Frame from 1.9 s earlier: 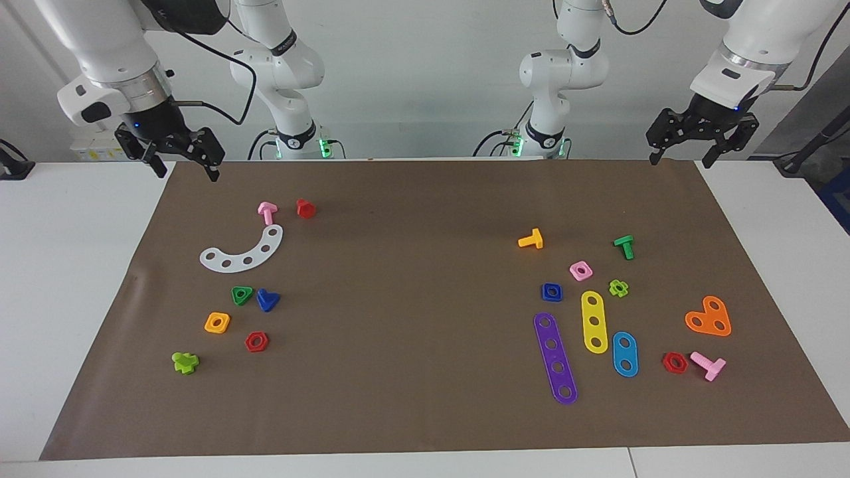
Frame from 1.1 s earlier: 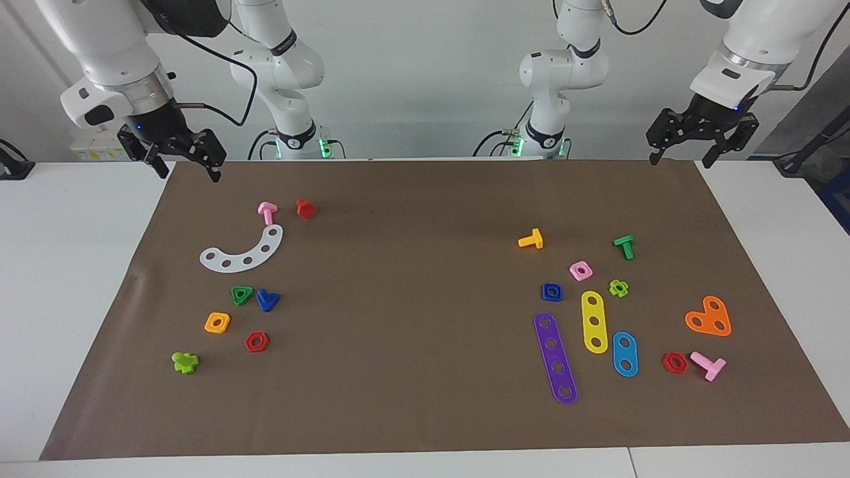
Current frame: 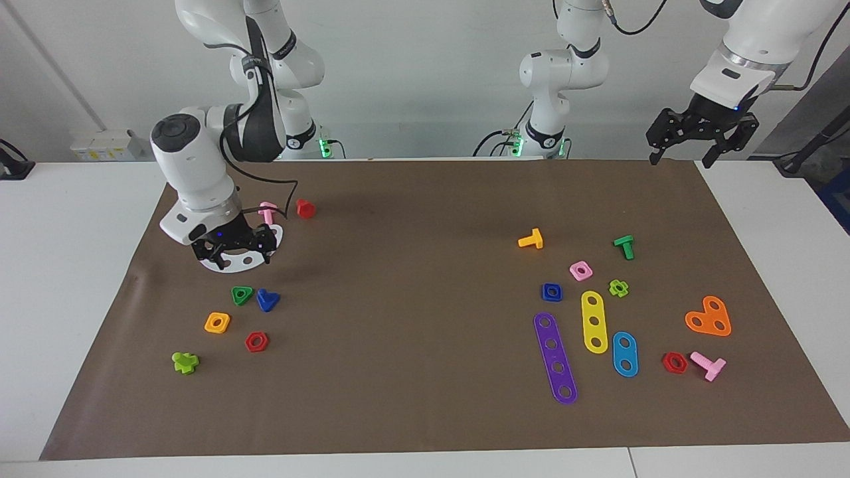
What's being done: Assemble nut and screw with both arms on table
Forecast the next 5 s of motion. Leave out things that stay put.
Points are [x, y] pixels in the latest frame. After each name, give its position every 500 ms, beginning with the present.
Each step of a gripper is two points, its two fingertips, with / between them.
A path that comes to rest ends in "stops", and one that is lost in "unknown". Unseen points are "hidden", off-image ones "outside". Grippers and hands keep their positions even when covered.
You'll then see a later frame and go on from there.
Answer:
blue triangle-head screw: [267, 300] [267, 300] [267, 300] [266, 301] [264, 304] [264, 303] [264, 303] [265, 303] [265, 304] [323, 287] [399, 280]
robot's right gripper: [229, 277]/[270, 271] [246, 297]/[280, 290] [251, 300]/[277, 295] [254, 301]/[276, 297] [253, 302]/[275, 298] [250, 302]/[278, 297] [249, 304]/[278, 298] [255, 305]/[272, 302] [257, 305]/[265, 304] [323, 279]/[332, 279] [422, 281]/[430, 282]

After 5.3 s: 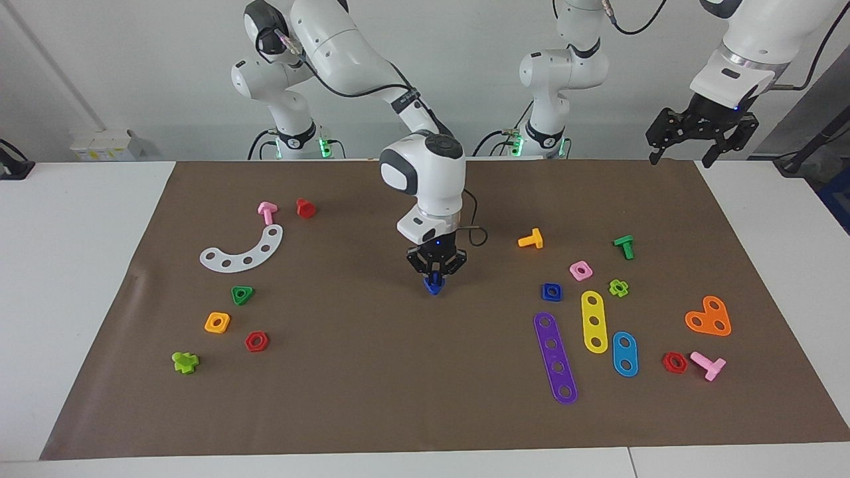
robot's left gripper: [657, 161]/[707, 163] [655, 160]/[705, 162] [654, 161]/[703, 163] [640, 193]/[687, 193] [586, 247]/[629, 248] [569, 271]/[608, 271] [551, 284]/[588, 285] [546, 292]/[582, 293] [542, 294]/[577, 295] [544, 295]/[574, 296] [549, 293]/[567, 294]
robot's right gripper: [430, 289]/[437, 290] [424, 291]/[433, 292] [397, 289]/[433, 294] [284, 271]/[326, 279] [191, 198]/[235, 207] [181, 173]/[226, 182] stops

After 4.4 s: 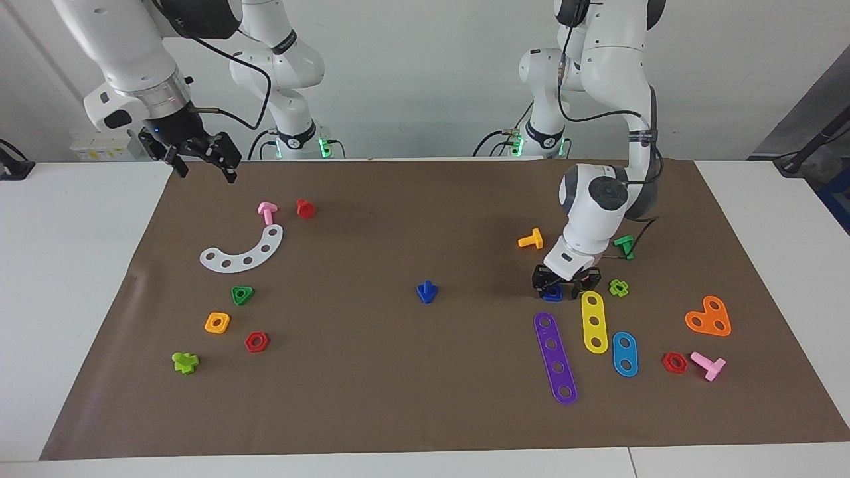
blue square nut: [551, 292] [555, 291] [555, 292] [538, 295] [488, 290] [459, 286] [447, 286] [432, 287] stops
robot's left gripper: [544, 295]/[575, 296] [549, 293]/[567, 294] [554, 292]/[573, 293] [529, 298]/[549, 300] [475, 292]/[495, 294] [444, 288]/[463, 290] [432, 290]/[451, 291] [423, 290]/[441, 292] [422, 289]/[440, 291] stops

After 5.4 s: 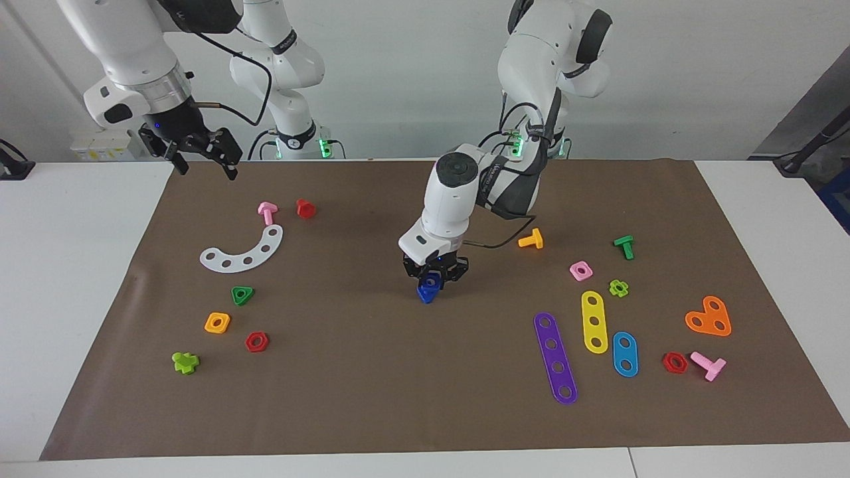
robot's left gripper: [422, 284]/[441, 286] [422, 286]/[440, 288] [420, 286]/[438, 288] [421, 287]/[439, 289] [416, 286]/[446, 289] [414, 284]/[450, 288] [444, 263]/[482, 266] [512, 249]/[553, 252] [582, 235]/[624, 237] [624, 211]/[669, 212] [654, 178]/[704, 180]

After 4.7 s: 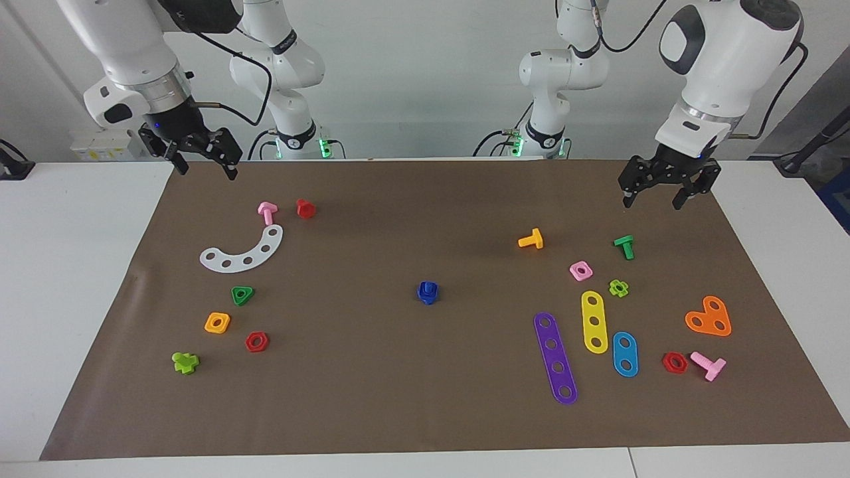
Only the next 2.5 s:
robot's left gripper: [633, 201]/[680, 202] [661, 173]/[711, 174] [659, 170]/[708, 171] stops

